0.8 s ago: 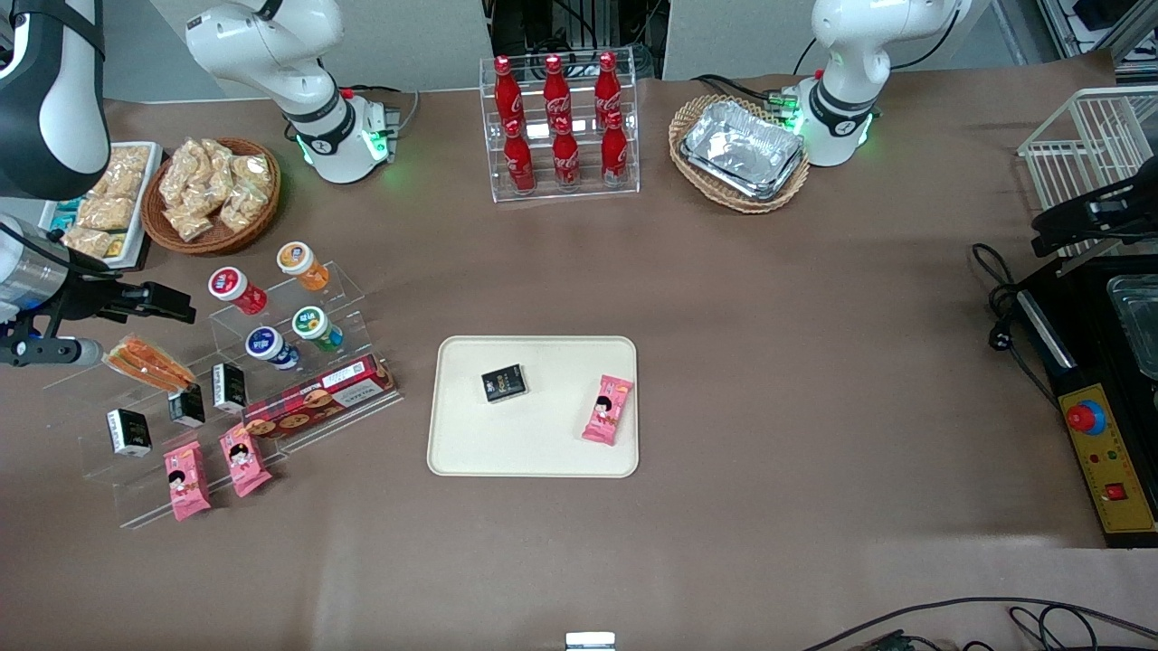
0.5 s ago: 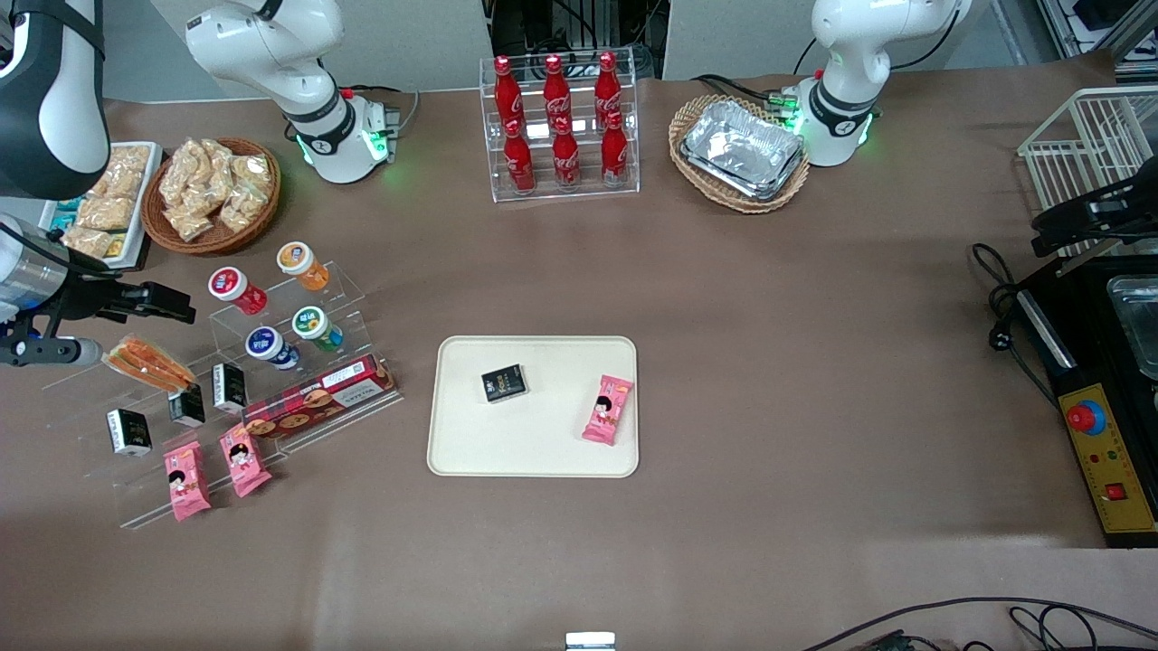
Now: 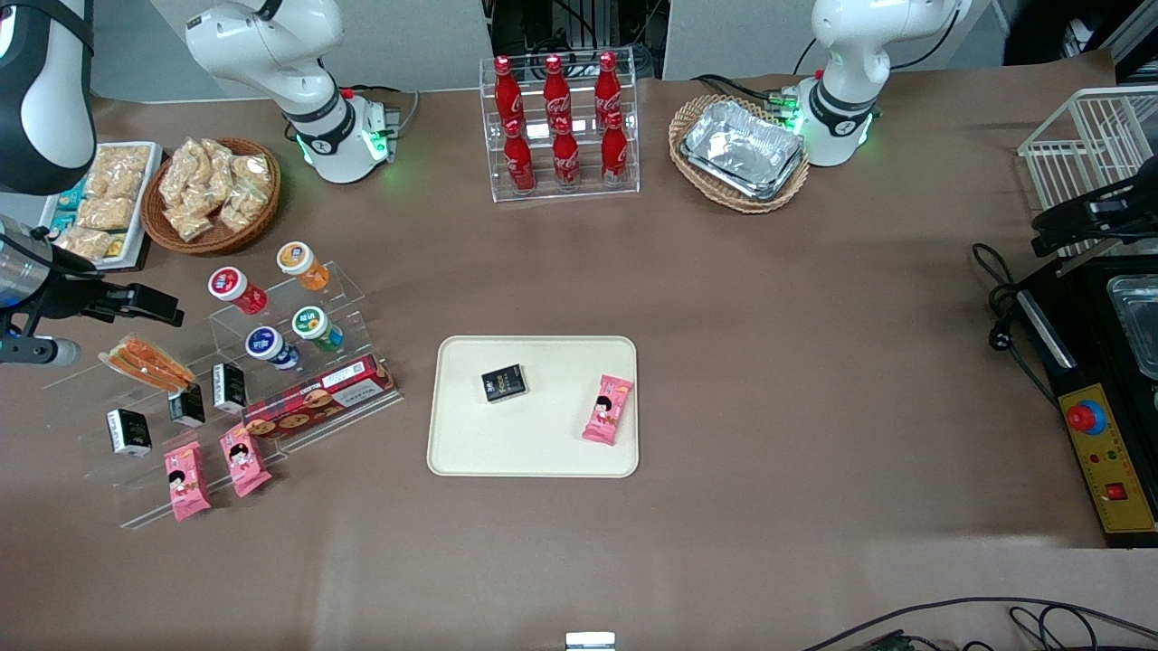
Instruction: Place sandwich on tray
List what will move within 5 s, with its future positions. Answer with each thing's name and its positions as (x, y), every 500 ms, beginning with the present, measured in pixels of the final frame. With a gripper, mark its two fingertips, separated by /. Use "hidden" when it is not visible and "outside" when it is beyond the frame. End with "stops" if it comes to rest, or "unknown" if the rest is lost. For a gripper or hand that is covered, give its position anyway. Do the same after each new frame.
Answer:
gripper: (120, 316)/(181, 320) (93, 313)/(154, 321) (61, 314)/(121, 329) (26, 346)/(95, 338) (32, 367)/(95, 333) (76, 367)/(125, 326) (92, 373)/(140, 333) (104, 375)/(152, 337) (112, 375)/(159, 338) (128, 373)/(156, 351) (130, 373)/(141, 365)

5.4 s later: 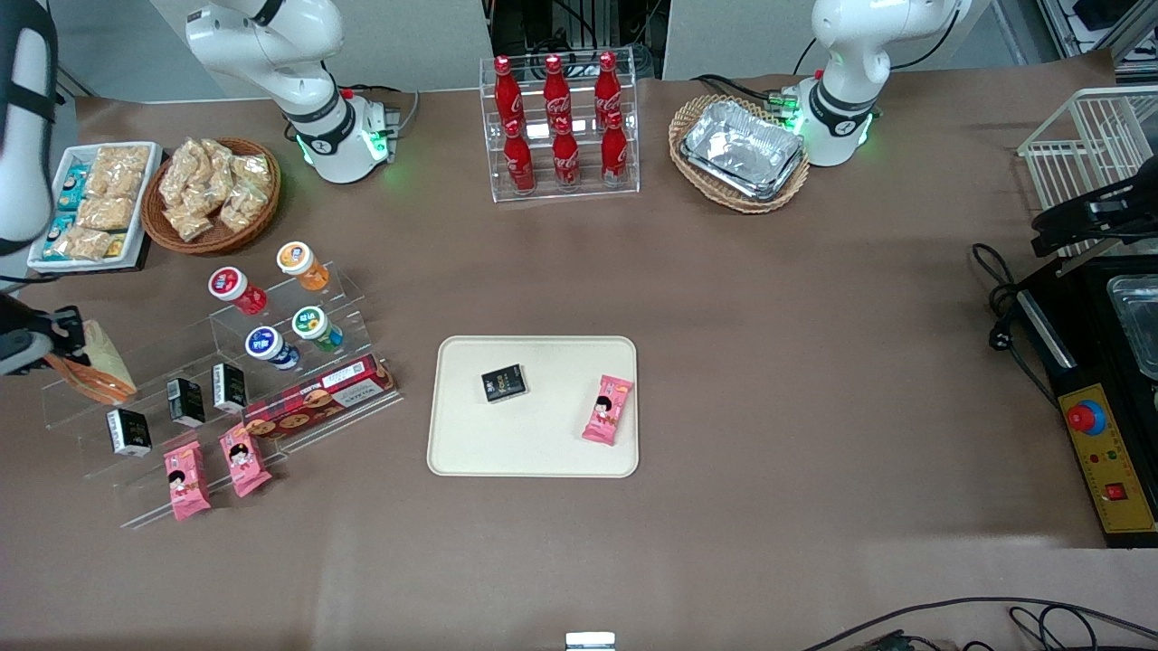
wrapped sandwich: (94, 365) (146, 356) (253, 359) (364, 387) (443, 437) (479, 457) (490, 452) (501, 447) stops
gripper: (76, 368)/(89, 361) (133, 361)/(146, 359) (223, 359)/(235, 362) (349, 382)/(356, 390) (421, 438)/(421, 448) (452, 450)/(451, 460) (474, 440)/(473, 450) (481, 439)/(480, 449) (486, 433)/(484, 455) (480, 433)/(473, 485) (394, 399)/(406, 455)

